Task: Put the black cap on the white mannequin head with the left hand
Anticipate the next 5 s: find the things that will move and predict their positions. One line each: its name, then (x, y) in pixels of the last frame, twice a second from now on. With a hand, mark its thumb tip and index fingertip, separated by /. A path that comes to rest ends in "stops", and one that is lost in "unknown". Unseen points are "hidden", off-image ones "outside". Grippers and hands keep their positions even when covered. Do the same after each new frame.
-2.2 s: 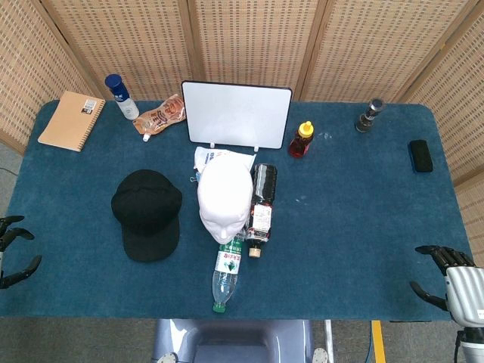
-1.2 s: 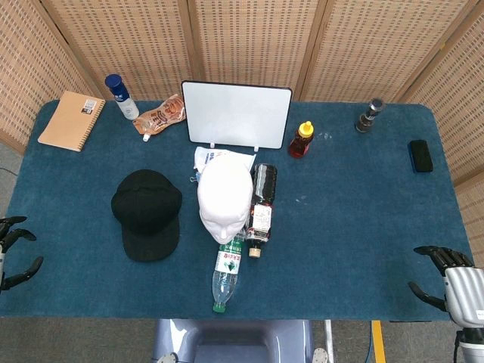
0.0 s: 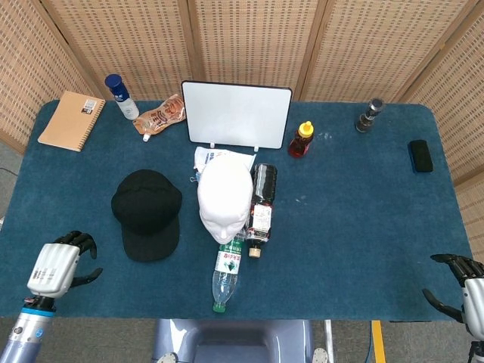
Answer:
black baseball cap: (147, 214) (147, 214) (147, 214) (147, 214) (147, 214) (147, 213) (146, 209) (143, 196) (141, 180) (139, 171) (138, 168)
left robot hand: (102, 269)/(95, 257) (129, 265)/(123, 255) (142, 266)/(136, 254) (147, 264)/(141, 254) (149, 262)/(144, 252) (150, 259)/(146, 250) (150, 255)/(146, 244) (147, 239)/(143, 228) (143, 218)/(138, 202) (137, 207)/(131, 184) (134, 202)/(129, 178)
right robot hand: (423, 290)/(431, 257) (427, 290)/(435, 258) (431, 290)/(440, 258) (435, 291)/(445, 259) (440, 292)/(450, 260) (443, 293)/(455, 261) (447, 294)/(459, 261) (450, 294)/(463, 261) stops

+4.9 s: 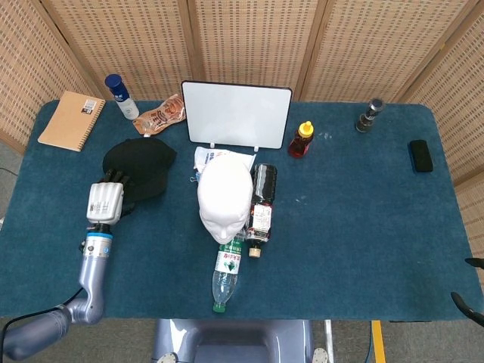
black baseball cap: (138, 169) (139, 167) (136, 165) (136, 162) (149, 142) (181, 124) (225, 136) (238, 155) (225, 172) (222, 183) (226, 189)
left robot hand: (135, 203)/(129, 179) (134, 199)/(130, 180) (124, 193)/(122, 179) (113, 182)/(112, 169) (117, 163)/(120, 150) (146, 150)/(150, 136) (190, 159)/(193, 144) (204, 178)/(207, 164) (193, 199)/(197, 186) (192, 210)/(196, 198) (194, 217)/(198, 205)

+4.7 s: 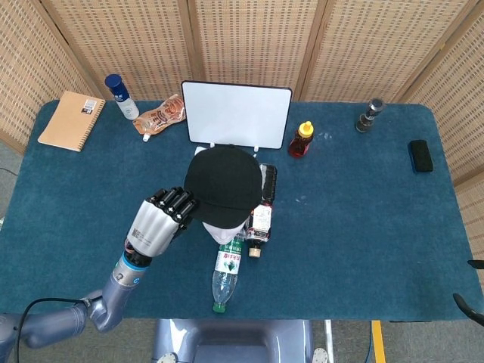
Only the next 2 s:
left robot hand: (193, 214)/(197, 203) (194, 219)/(199, 207) (184, 226)/(194, 200) (180, 225)/(191, 198) (144, 240)/(155, 205)

